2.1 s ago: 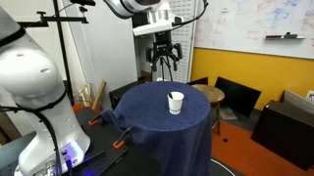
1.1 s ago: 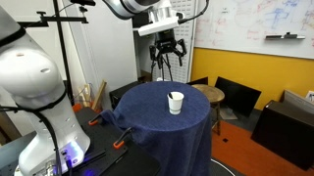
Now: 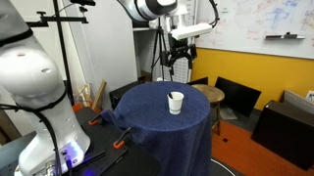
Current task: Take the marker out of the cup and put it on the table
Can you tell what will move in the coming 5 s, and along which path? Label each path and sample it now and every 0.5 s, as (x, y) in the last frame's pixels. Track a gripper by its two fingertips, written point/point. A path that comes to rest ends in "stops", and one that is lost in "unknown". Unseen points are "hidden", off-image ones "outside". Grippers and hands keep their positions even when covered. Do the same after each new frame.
gripper: (190, 69)/(174, 74) (188, 71)/(175, 76) (188, 70)/(175, 76) (187, 71)/(174, 76) (183, 74)/(172, 80) (179, 76)/(172, 83) (177, 79)/(173, 87) (178, 83)/(174, 89) (177, 86)/(174, 90) (177, 89)/(174, 93) (176, 91)/(173, 95)

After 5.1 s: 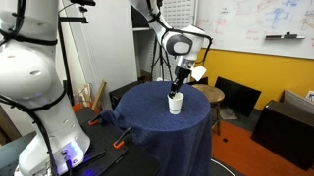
black and white marker: (173, 101) (172, 101) (172, 102) (173, 102) (173, 102) (174, 101) (175, 99) (174, 96) (173, 91) (169, 86) (167, 83)
gripper: (176, 92)/(173, 96) (176, 95)/(173, 97) (175, 96)/(172, 98) (174, 97)/(173, 98) (174, 97)/(173, 98) (175, 96)/(173, 98) (175, 94)/(174, 95) (174, 91)/(173, 92) (171, 85)/(170, 86) (167, 78)/(166, 80) (164, 76)/(163, 78)

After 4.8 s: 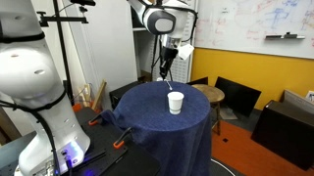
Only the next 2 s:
black and white marker: (167, 84) (166, 81) (163, 78) (159, 86) (154, 97)
gripper: (165, 76)/(164, 78) (163, 75)/(162, 77) (160, 73)/(160, 74) stops

